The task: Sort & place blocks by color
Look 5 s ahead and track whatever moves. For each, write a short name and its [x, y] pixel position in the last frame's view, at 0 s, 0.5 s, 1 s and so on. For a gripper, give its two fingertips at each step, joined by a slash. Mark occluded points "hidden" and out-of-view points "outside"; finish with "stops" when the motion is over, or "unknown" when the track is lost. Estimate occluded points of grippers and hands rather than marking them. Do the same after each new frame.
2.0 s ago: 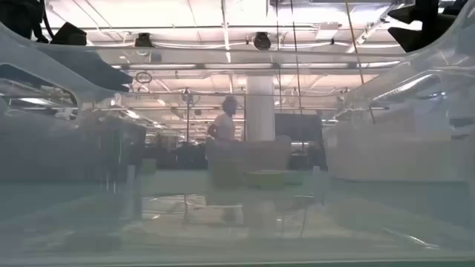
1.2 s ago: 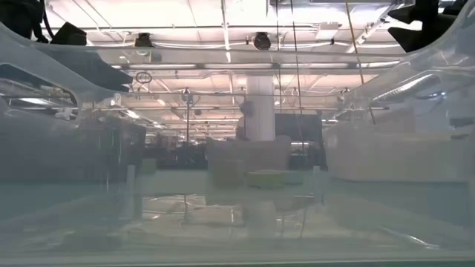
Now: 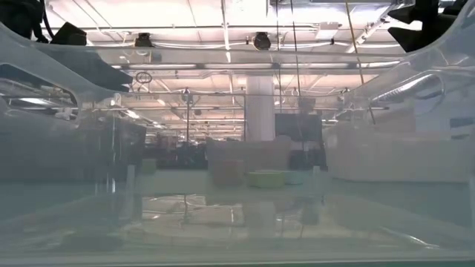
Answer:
robot's left gripper: [130, 90]/[133, 80] [130, 90]/[133, 80] [130, 90]/[133, 80] [130, 90]/[133, 80] [130, 89]/[134, 79] [131, 74]/[134, 60] [124, 39]/[123, 18] [122, 7]/outside [165, 46]/[177, 40] [169, 118]/[178, 113] [146, 152]/[151, 154]

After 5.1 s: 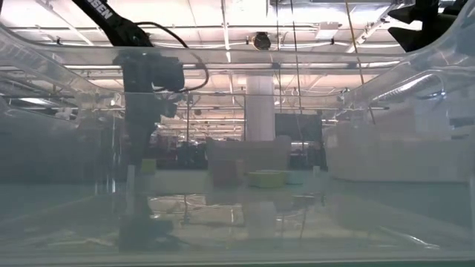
green block: [148, 166] [148, 166] [151, 166] [163, 144] [176, 116] [189, 88] [215, 35] [220, 15] [211, 19] [166, 52] [120, 84]
robot's left gripper: [142, 154]/[146, 157] [143, 160]/[145, 163] [140, 169]/[141, 172] [146, 172]/[148, 175] [157, 155]/[162, 155] [196, 89]/[200, 83] [220, 39]/[223, 31] [226, 20]/[228, 11] [226, 19]/[228, 9] [230, 2]/outside [104, 91]/[109, 77]
robot's right gripper: [385, 19]/[386, 32] [385, 19]/[386, 33] [385, 19]/[386, 33] [385, 19]/[386, 33] [385, 19]/[386, 33] [387, 17]/[387, 32] [386, 18]/[386, 32] [395, 8]/[393, 24] outside/[366, 11] outside outside

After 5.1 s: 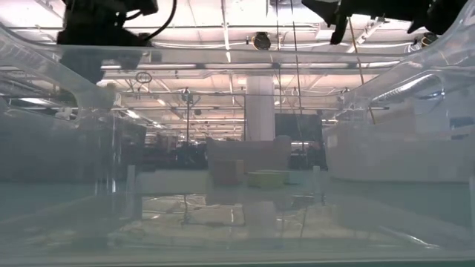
green block: [111, 90] [73, 110] hidden hidden hidden hidden hidden hidden hidden hidden hidden
purple block: [137, 169] [137, 169] [137, 169] [138, 169] [139, 169] [140, 168] [157, 145] [174, 122] [195, 89] [216, 57] [233, 67]
robot's left gripper: [85, 106]/[90, 97] [91, 121]/[101, 117] [124, 115]/[137, 109] [154, 116]/[166, 113] [144, 155]/[147, 157] [144, 168]/[137, 172] [140, 171]/[138, 173] [178, 118]/[181, 117] [212, 26]/[214, 23] [220, 15]/[222, 11] [237, 74]/[240, 70]
robot's right gripper: outside/[301, 1] outside/[295, 12] outside/[308, 5] [312, 23]/[317, 33] [316, 30]/[322, 39] [316, 35]/[323, 43] [316, 38]/[322, 46] [315, 44]/[322, 52] stops

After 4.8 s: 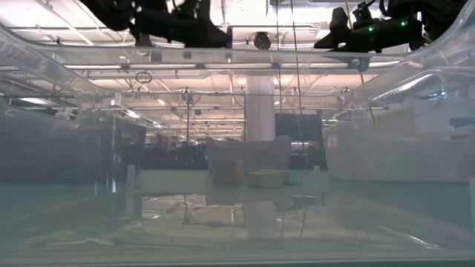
purple block: [229, 37] [240, 113] [250, 142] hidden hidden hidden hidden hidden hidden hidden hidden
robot's left gripper: [229, 44]/[232, 39] [241, 108]/[245, 105] [240, 121]/[248, 114] [262, 91]/[267, 79] [280, 43]/[283, 27] [211, 38]/[219, 15] [78, 34]/[92, 6] [10, 96]/[45, 68] outside/[2, 120] outside outside
robot's right gripper: [315, 45]/[322, 52] [315, 52]/[322, 59] [315, 57]/[322, 64] stops

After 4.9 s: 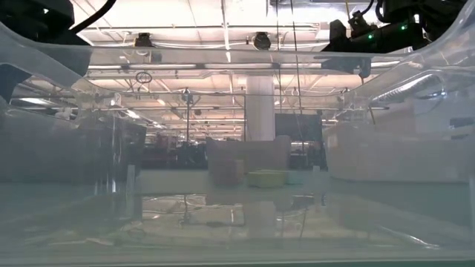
green block: hidden hidden hidden hidden hidden [177, 32] [121, 75] hidden hidden hidden hidden
robot's left gripper: outside [95, 57]/[109, 42] outside outside outside [175, 42]/[183, 35] [92, 100]/[104, 99] [82, 147]/[99, 144] [98, 133]/[130, 122] [91, 65]/[105, 14] outside

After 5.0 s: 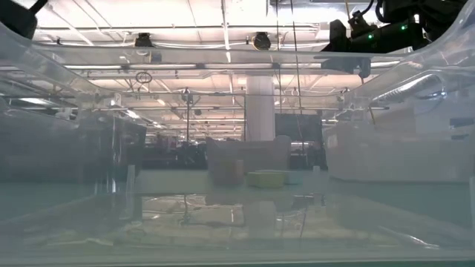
plain wooden block: hidden hidden hidden [73, 42] [184, 12] [221, 4] [245, 8] [272, 12] [276, 7] [277, 9] [277, 13]
robot's left gripper: outside outside outside [47, 74]/[52, 62] [205, 17]/[207, 8] [223, 6]/outside [235, 18]/[237, 12] [272, 12]/[274, 6] [275, 6]/outside stops
robot's right gripper: [315, 57]/[322, 63] [315, 57]/[322, 63] [315, 57]/[322, 63] [315, 57]/[322, 63] [315, 57]/[322, 64] [314, 46]/[320, 56] [302, 12]/[300, 30] outside/[291, 17] [287, 4]/[282, 24] [265, 2]/[262, 17] [263, 8]/[262, 12]

